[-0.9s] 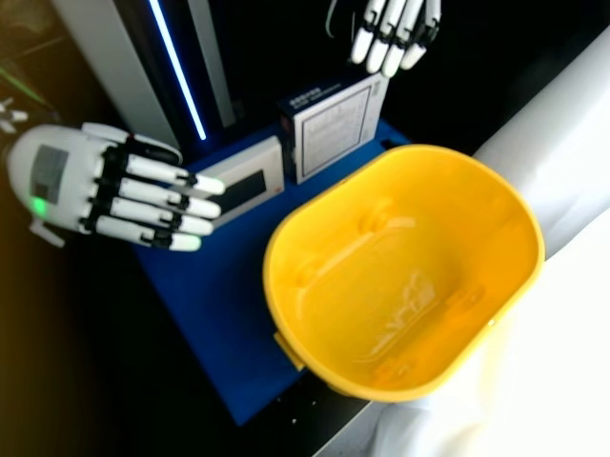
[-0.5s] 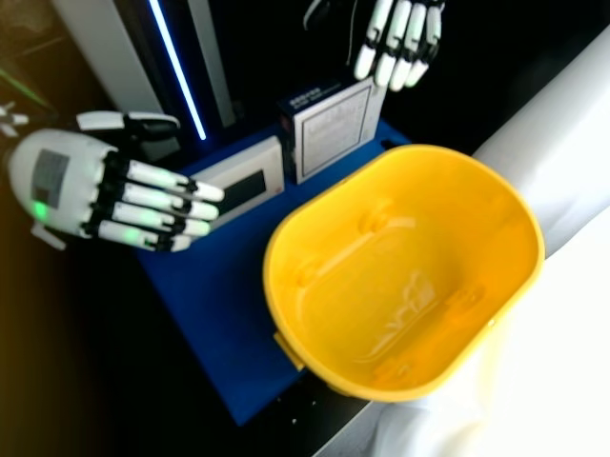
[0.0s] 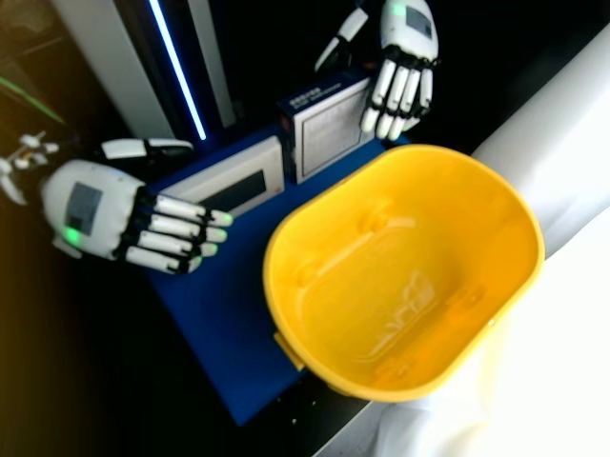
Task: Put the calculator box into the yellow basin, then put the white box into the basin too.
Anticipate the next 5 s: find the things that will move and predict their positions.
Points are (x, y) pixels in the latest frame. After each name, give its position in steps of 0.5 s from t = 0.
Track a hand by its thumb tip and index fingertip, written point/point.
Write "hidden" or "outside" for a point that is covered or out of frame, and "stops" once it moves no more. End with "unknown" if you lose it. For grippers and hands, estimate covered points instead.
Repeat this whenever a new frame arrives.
blue and white calculator box: (334, 126) (337, 125) (335, 98) (338, 31) (379, 46) (414, 101) (425, 199) (421, 227) (416, 254) (422, 255) (422, 255)
white box with dark panel: (222, 190) (220, 186) (221, 189) (222, 190) (225, 192) (228, 192) (231, 190) (231, 190) (233, 179) (229, 130) (222, 98)
left robot hand: (192, 148)/(232, 220) (178, 184)/(218, 211) (181, 184)/(218, 211) (183, 186)/(219, 214) (187, 187)/(222, 215) (191, 188)/(227, 216) (193, 189)/(231, 215) (194, 188)/(231, 215) (193, 177)/(233, 203) (179, 131)/(227, 156) (163, 88)/(213, 119)
right robot hand: (317, 70)/(367, 130) (331, 78)/(356, 139) (354, 59)/(359, 102) outside outside (448, 42)/(483, 75) (438, 125)/(472, 195) (417, 153)/(486, 236) (415, 150)/(550, 210) (453, 79)/(596, 95) outside

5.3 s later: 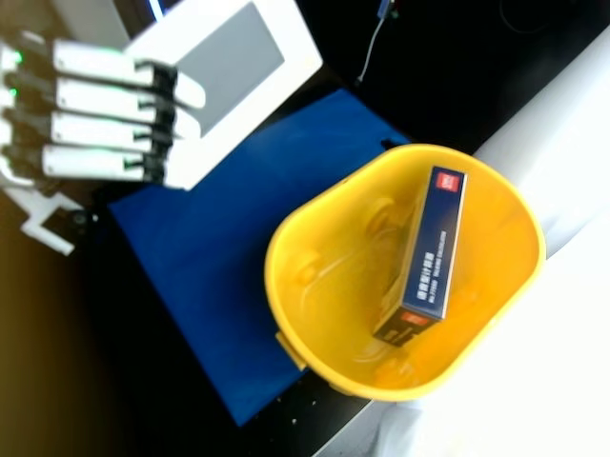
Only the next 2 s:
white box with dark panel: (216, 81) (228, 76) (333, 126) (406, 165) (367, 208)
left robot hand: (152, 62)/(203, 98) (157, 52)/(209, 91) (253, 101)/(332, 145) (333, 102)/(446, 141) (351, 90)/(498, 132)

